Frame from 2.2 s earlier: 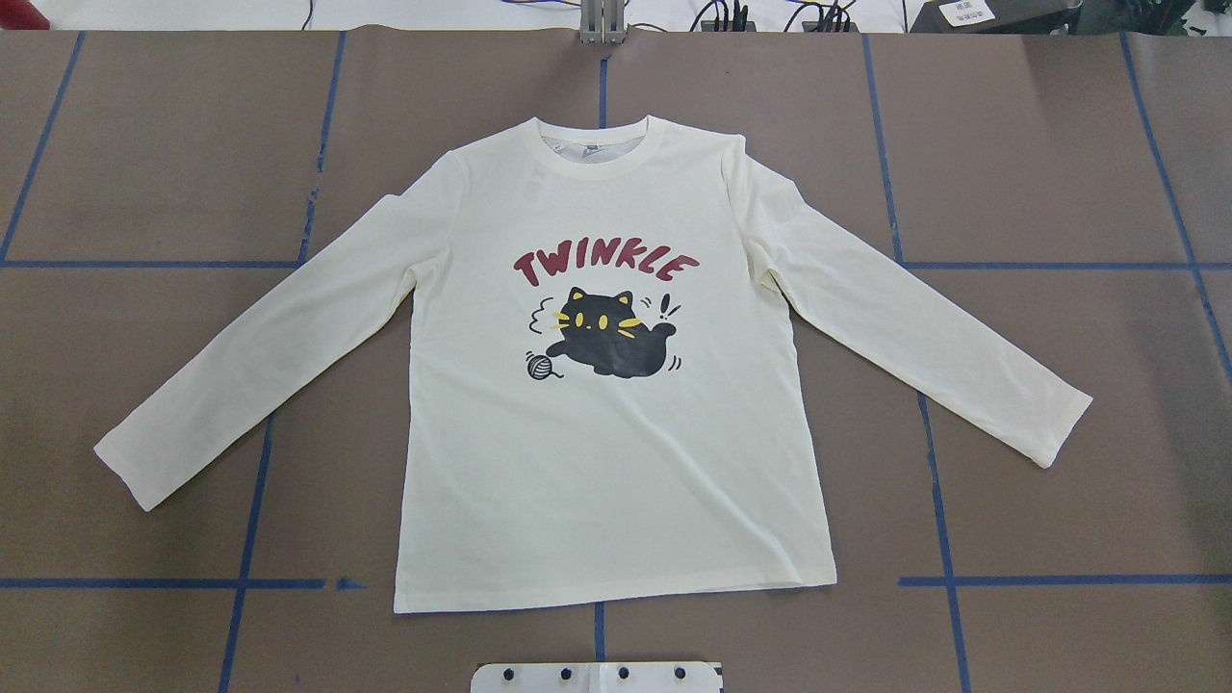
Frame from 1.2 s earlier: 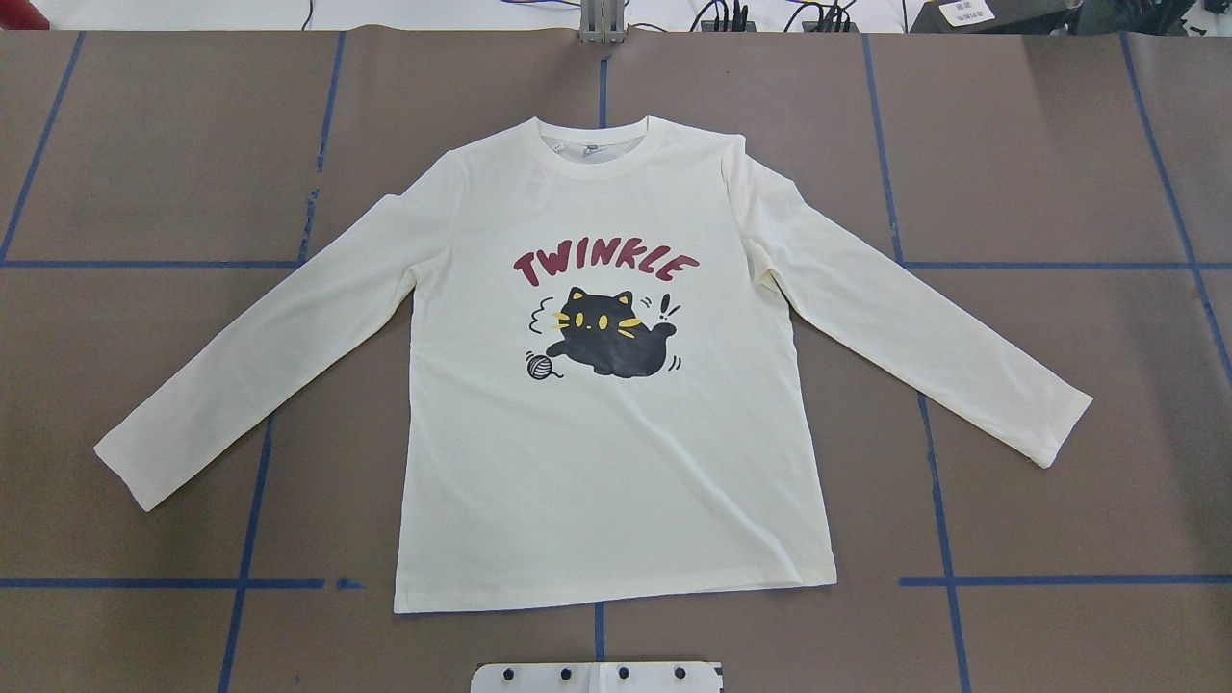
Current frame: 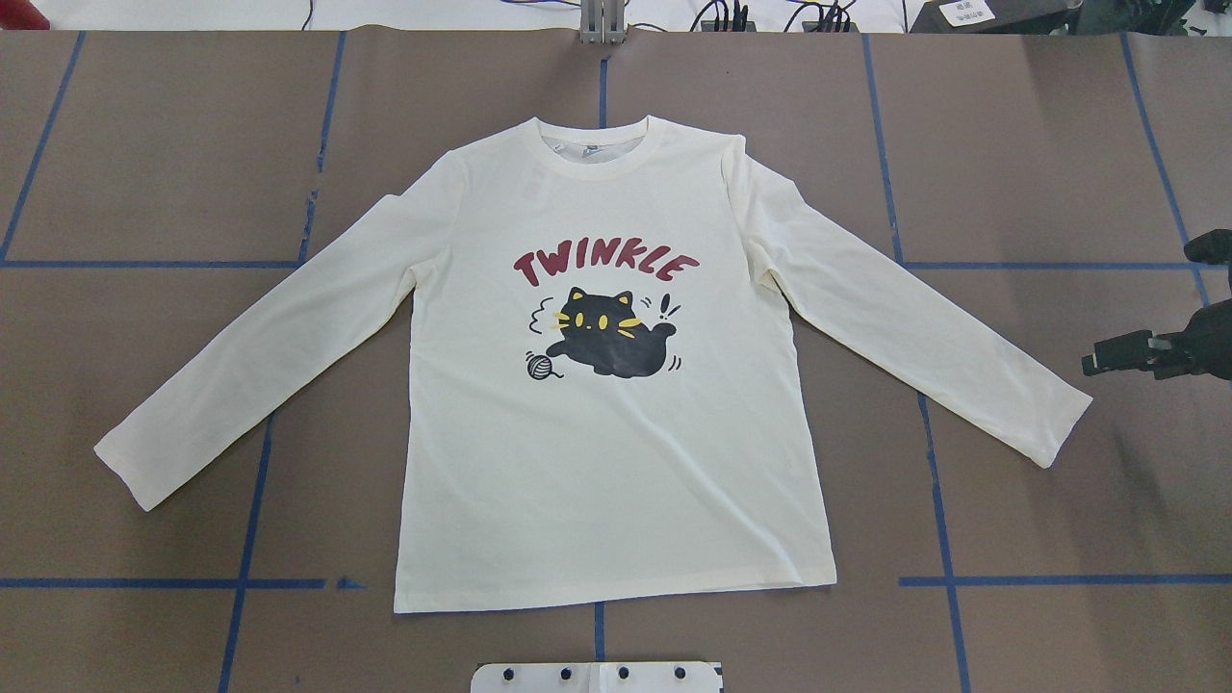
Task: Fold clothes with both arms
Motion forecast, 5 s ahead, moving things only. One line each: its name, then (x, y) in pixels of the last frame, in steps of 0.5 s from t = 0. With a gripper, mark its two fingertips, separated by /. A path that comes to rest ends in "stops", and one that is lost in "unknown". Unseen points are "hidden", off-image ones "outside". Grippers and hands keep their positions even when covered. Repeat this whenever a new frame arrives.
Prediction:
white long-sleeve cat shirt: (597, 375) (597, 375) (597, 375) (597, 375) (598, 375) (598, 375) (597, 375) (586, 374) (571, 373) (556, 374) (554, 376)
robot's right gripper: (1087, 364)/(1154, 368) (1035, 425)/(1101, 419) (1035, 432)/(1101, 427) (1035, 432)/(1100, 427) (1045, 435)/(1079, 432) (1051, 435)/(1065, 434) (1041, 412)/(1042, 412) (912, 322)/(913, 322) (690, 167)/(691, 167) (469, 122)/(470, 123) (418, 203)/(421, 203)

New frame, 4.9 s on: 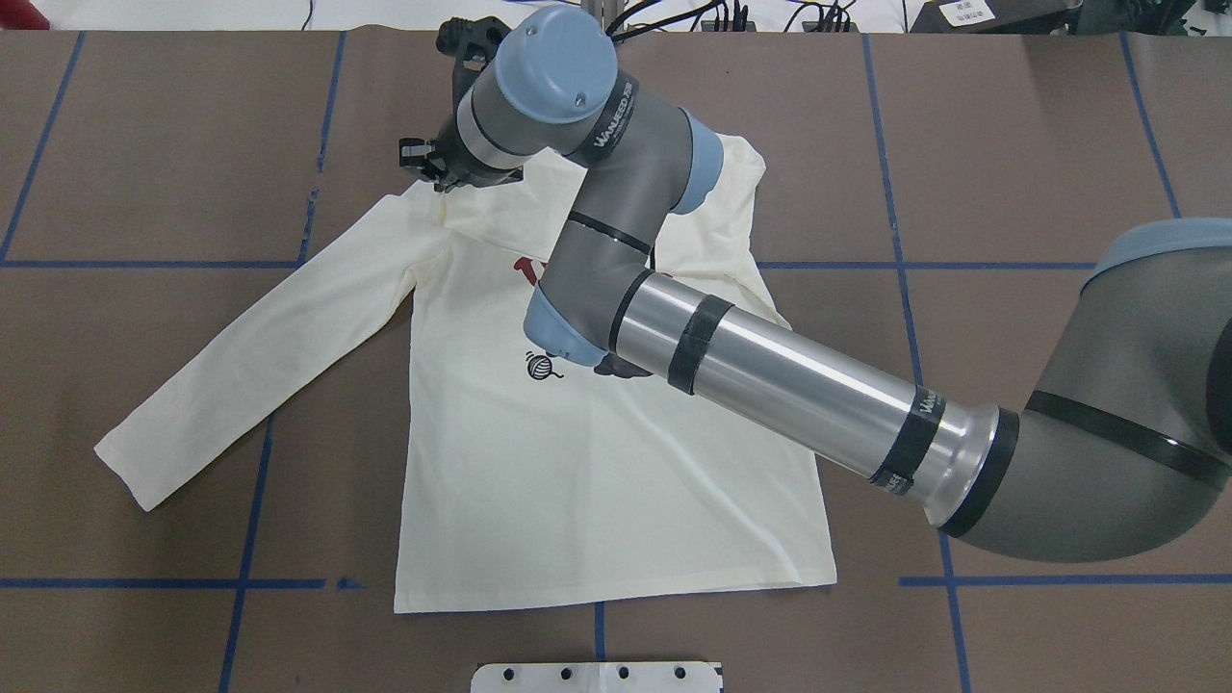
robot's left gripper: outside outside outside outside (53, 452)/(125, 416) (65, 480)/(141, 446) (80, 480)/(155, 448) (81, 481)/(153, 450) (88, 479)/(152, 451) (98, 476)/(147, 454) (101, 475)/(148, 455)
robot's right gripper: (430, 200)/(432, 200) (366, 209)/(411, 212) (382, 210)/(460, 216) (561, 190)/(637, 191) (764, 204)/(839, 190) (811, 215)/(886, 202) stops

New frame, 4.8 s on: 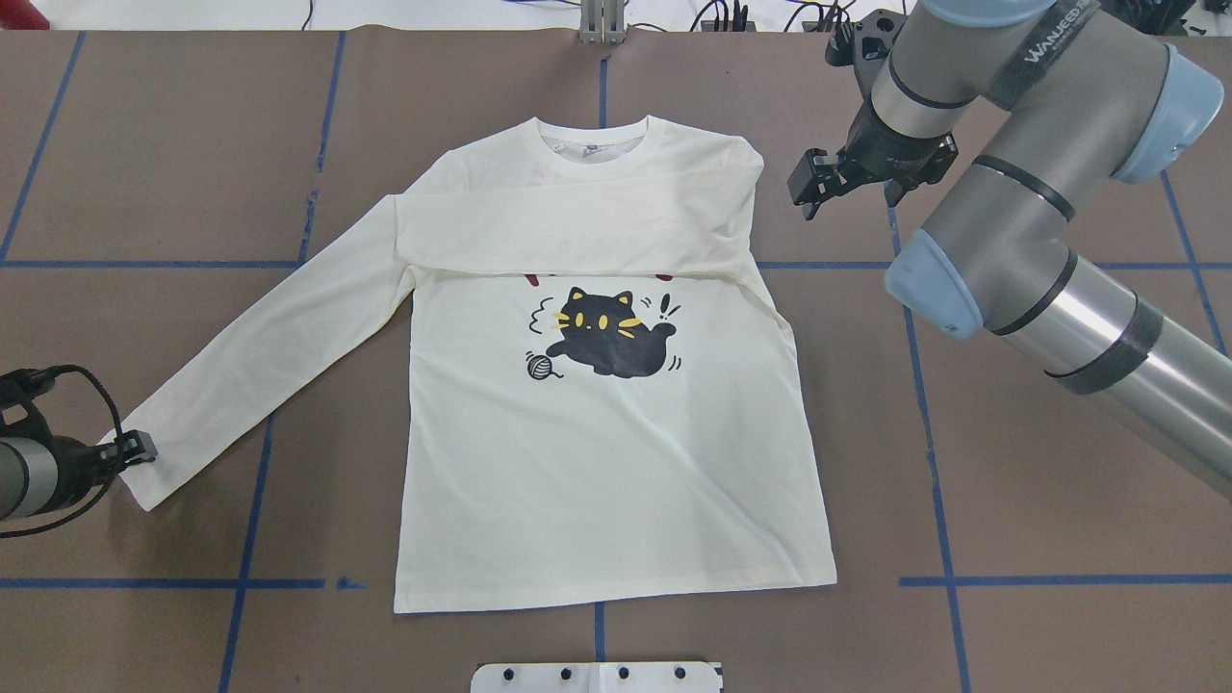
white long-sleeve cat shirt: (552, 379) (552, 379) (553, 379) (556, 379) (573, 377) (588, 375) (599, 376) stops
robot's left gripper: (100, 475)/(147, 454) (109, 473)/(147, 456) (128, 465)/(141, 460) (157, 450)/(159, 450) (227, 332)/(229, 332) (393, 194)/(394, 193) (627, 82)/(629, 81) (685, 145)/(687, 144) (737, 196)/(762, 180) (687, 221)/(752, 189) (531, 270)/(602, 254)
robot's right gripper: (808, 214)/(884, 202) (807, 213)/(883, 201) (807, 213)/(883, 201) (819, 221)/(895, 209) (908, 278)/(986, 267) (993, 325)/(1073, 315) (1014, 334)/(1093, 325) (1011, 331)/(1090, 323) (1006, 331)/(1085, 323) (986, 325)/(1064, 319) (873, 373)/(948, 378)

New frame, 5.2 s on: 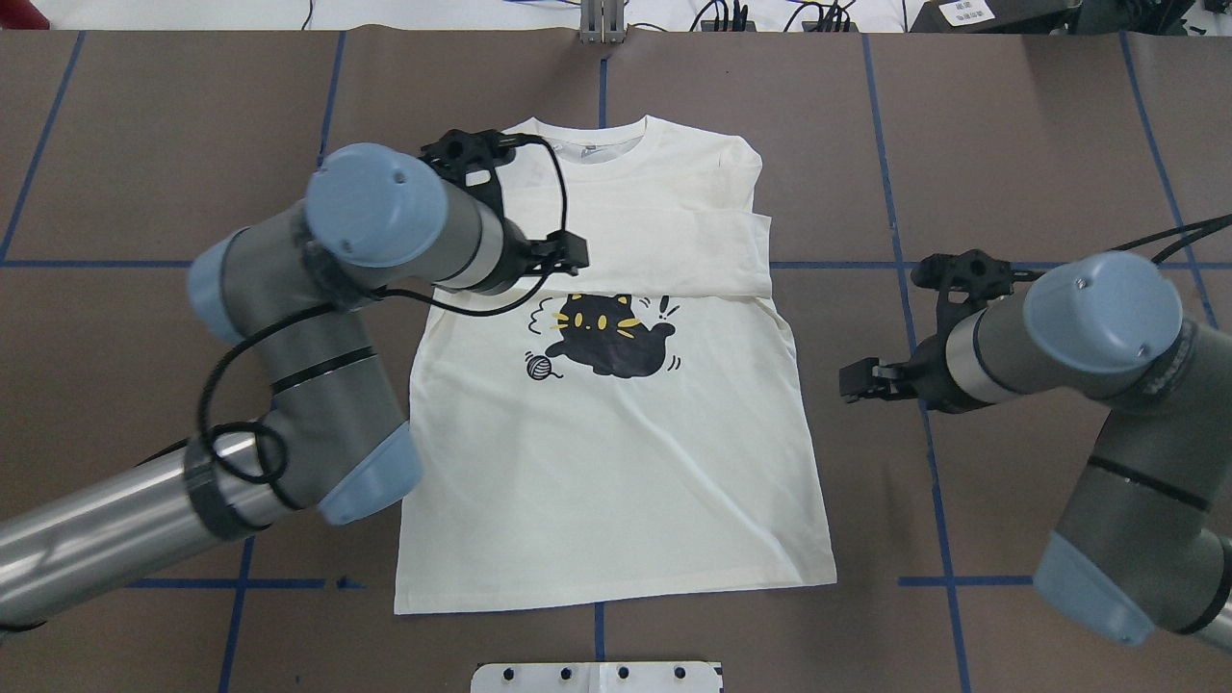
robot's left gripper: (466, 290)/(541, 280) (346, 324)/(427, 324) (330, 322)/(412, 323) (329, 322)/(411, 324) (331, 324)/(413, 325) (326, 344)/(406, 338) (341, 481)/(417, 463) (349, 594)/(426, 571) (367, 616)/(439, 594) (370, 612)/(434, 592) (375, 609)/(430, 593)
robot's right gripper: (838, 407)/(913, 414) (779, 509)/(853, 518) (792, 547)/(866, 555) (796, 562)/(869, 569) (814, 565)/(836, 567) (822, 563)/(824, 563) (826, 555)/(828, 555) stops

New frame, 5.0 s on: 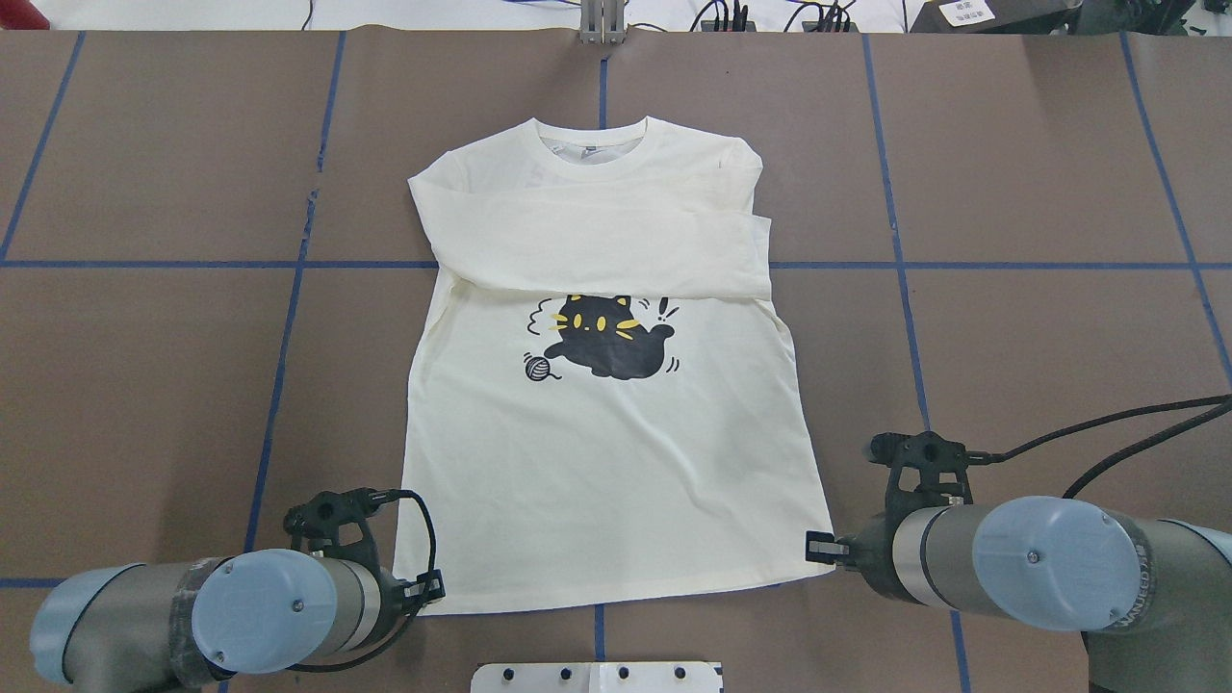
white long-sleeve cat shirt: (603, 379) (599, 383) (599, 383) (603, 390) (613, 448) (614, 460) (612, 440) (604, 375) (599, 329) (599, 316) (598, 313)
robot's left gripper: (378, 608)/(428, 593) (396, 604)/(413, 599) (403, 601)/(407, 599) (402, 603)/(404, 602) (389, 650)/(392, 649) (386, 657)/(389, 656) (363, 534)/(366, 533) (348, 396)/(351, 395) (347, 311)/(350, 311) (365, 270)/(367, 269) (380, 236)/(383, 235)
robot's right gripper: (827, 552)/(829, 552) (827, 547)/(829, 548) (831, 542)/(832, 543) (842, 542)/(844, 542) (872, 616)/(875, 616) (872, 628)/(874, 628) (852, 479)/(854, 479) (838, 339)/(839, 340) (824, 248)/(825, 249) (814, 204)/(816, 205) (792, 185)/(794, 186)

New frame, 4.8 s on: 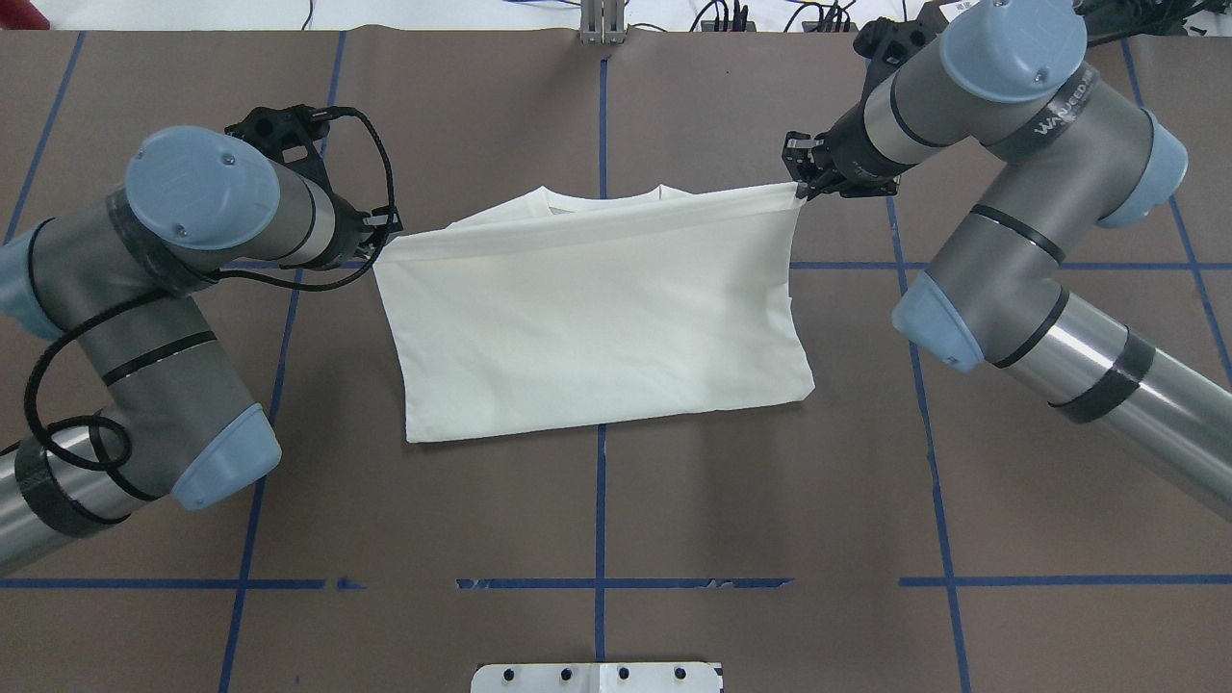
white long-sleeve cat shirt: (597, 314) (600, 311) (603, 310) (603, 310) (604, 312) (604, 312) (604, 312) (605, 313) (611, 318) (655, 364) (720, 445)
robot's left gripper: (368, 249)/(370, 248) (401, 228)/(403, 227) (402, 224)/(404, 224) (402, 227)/(406, 225) (387, 228)/(429, 215) (375, 225)/(443, 203) (365, 231)/(433, 208) (366, 233)/(434, 211) (368, 232)/(436, 209) (370, 230)/(439, 207) (379, 233)/(448, 210)
robot's right gripper: (803, 193)/(805, 193) (782, 183)/(783, 184) (766, 180)/(767, 180) (763, 179)/(765, 180) (749, 182)/(782, 193) (774, 273)/(838, 291) (758, 365)/(823, 373) (765, 373)/(812, 378) (803, 387)/(806, 387) (826, 463)/(827, 463) (889, 638)/(890, 638)

